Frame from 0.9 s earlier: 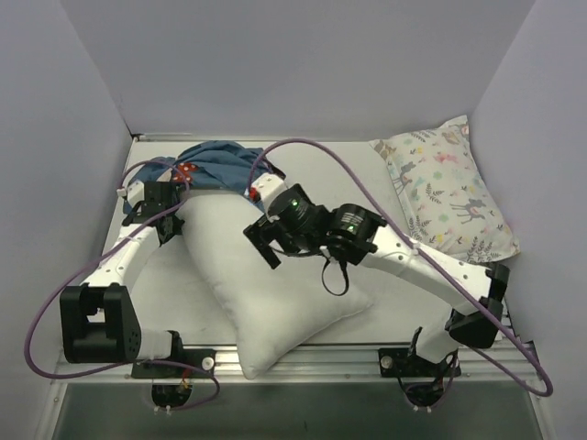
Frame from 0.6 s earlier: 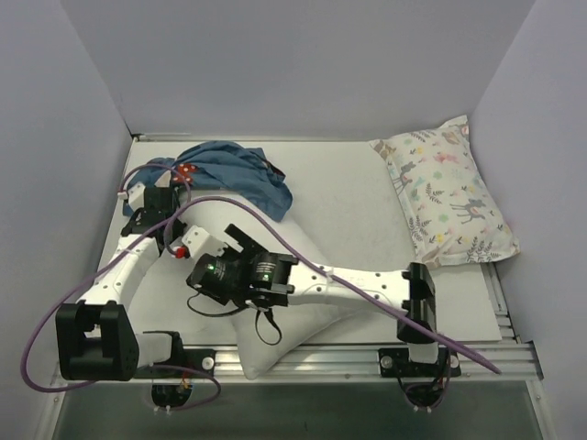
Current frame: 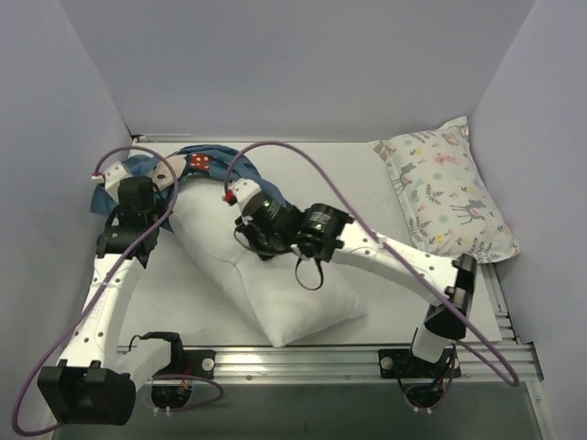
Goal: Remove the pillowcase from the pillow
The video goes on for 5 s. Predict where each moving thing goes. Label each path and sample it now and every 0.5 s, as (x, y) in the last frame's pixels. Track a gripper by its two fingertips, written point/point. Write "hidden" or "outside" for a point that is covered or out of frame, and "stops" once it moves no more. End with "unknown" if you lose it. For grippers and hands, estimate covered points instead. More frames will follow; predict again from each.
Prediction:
white pillow: (260, 255) (286, 247) (312, 238) (323, 235) (328, 234) (333, 232) (337, 234) (329, 256) (317, 252) (312, 248) (305, 246)
blue pillowcase: (194, 181) (188, 195) (211, 191) (222, 188) (227, 188) (253, 172) (258, 165) (271, 170) (255, 185) (250, 189) (241, 187)
robot's left gripper: (157, 209)/(157, 208) (183, 198)/(183, 198) (211, 181)/(211, 181) (238, 175)/(239, 175) (241, 173)/(264, 167) (228, 178)/(258, 173) (226, 221)/(256, 218) (221, 207)/(225, 206) (195, 211)/(195, 211) (191, 213)/(191, 213) (181, 218)/(181, 218)
robot's right gripper: (252, 246)/(253, 245) (304, 230)/(306, 230) (321, 196)/(350, 198) (291, 214)/(323, 197) (286, 240)/(313, 221) (302, 222)/(303, 221) (303, 217)/(304, 216) (305, 223)/(307, 222) (307, 218)/(308, 217) (322, 203)/(323, 203) (283, 227)/(314, 206)

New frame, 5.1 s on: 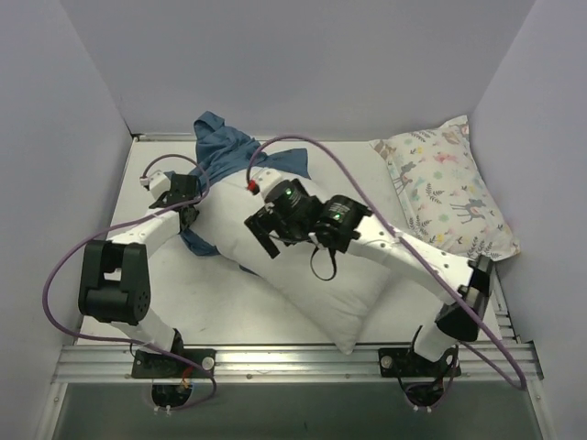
white pillow: (303, 246) (303, 245) (316, 237) (322, 236) (335, 234) (338, 222) (342, 213) (333, 221) (316, 236) stops
blue pillowcase: (238, 187) (241, 188) (238, 208) (237, 218) (219, 233) (215, 228) (217, 225) stops
robot's left gripper: (182, 220)/(182, 220) (186, 217)/(186, 217) (190, 203)/(190, 203) (178, 211)/(178, 211) (154, 217)/(154, 217) (146, 216)/(146, 216) (146, 221)/(146, 221) (150, 215)/(151, 214) (169, 206)/(193, 194) (213, 216)/(239, 218) (217, 222)/(243, 227)
robot's right gripper: (267, 240)/(295, 216) (280, 240)/(280, 240) (315, 218)/(316, 217) (329, 211)/(330, 211) (341, 197)/(343, 196) (343, 179)/(344, 179) (353, 166)/(354, 166) (329, 181)/(330, 181) (278, 197)/(310, 192) (339, 221)/(372, 219) (349, 237)/(382, 236)

